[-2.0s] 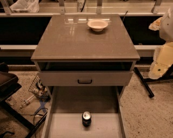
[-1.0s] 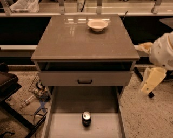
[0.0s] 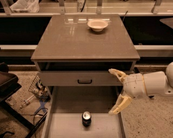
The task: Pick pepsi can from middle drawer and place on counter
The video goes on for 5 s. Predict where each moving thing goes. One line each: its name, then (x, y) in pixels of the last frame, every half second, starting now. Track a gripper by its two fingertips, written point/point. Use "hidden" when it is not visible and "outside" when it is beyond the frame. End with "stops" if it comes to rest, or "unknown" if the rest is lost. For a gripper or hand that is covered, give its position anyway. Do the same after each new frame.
robot gripper: (109, 70)/(109, 113) (105, 72)/(106, 115) (96, 80)/(96, 122) (86, 90)/(85, 127) (84, 94)/(84, 128) (86, 97)/(86, 130) (87, 101)/(88, 132) (85, 101)/(86, 132) (81, 101)/(82, 130) (81, 106)/(82, 124) (80, 109)/(81, 122)

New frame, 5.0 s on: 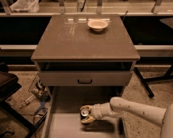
blue pepsi can: (85, 116) (84, 117) (85, 111) (85, 102) (85, 93) (84, 86) (82, 82) (79, 69) (77, 58) (77, 52) (76, 46)
robot gripper: (80, 109)/(81, 122) (80, 110)/(81, 121) (80, 104)/(80, 115) (80, 94)/(80, 105) (81, 84)/(79, 96) (80, 77)/(78, 88) (79, 73)/(76, 84) (76, 61)/(72, 70) (74, 48)/(69, 56) (73, 42)/(69, 50) (72, 36)/(68, 43)

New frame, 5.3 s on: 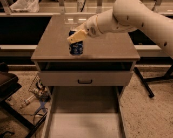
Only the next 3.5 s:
blue pepsi can: (76, 42) (74, 42) (64, 42) (54, 41) (50, 40) stops
robot gripper: (72, 31)/(68, 39) (70, 31)/(66, 39) (60, 32)/(56, 39) (50, 31)/(46, 39) (45, 29)/(41, 38) (44, 30)/(40, 39) stops

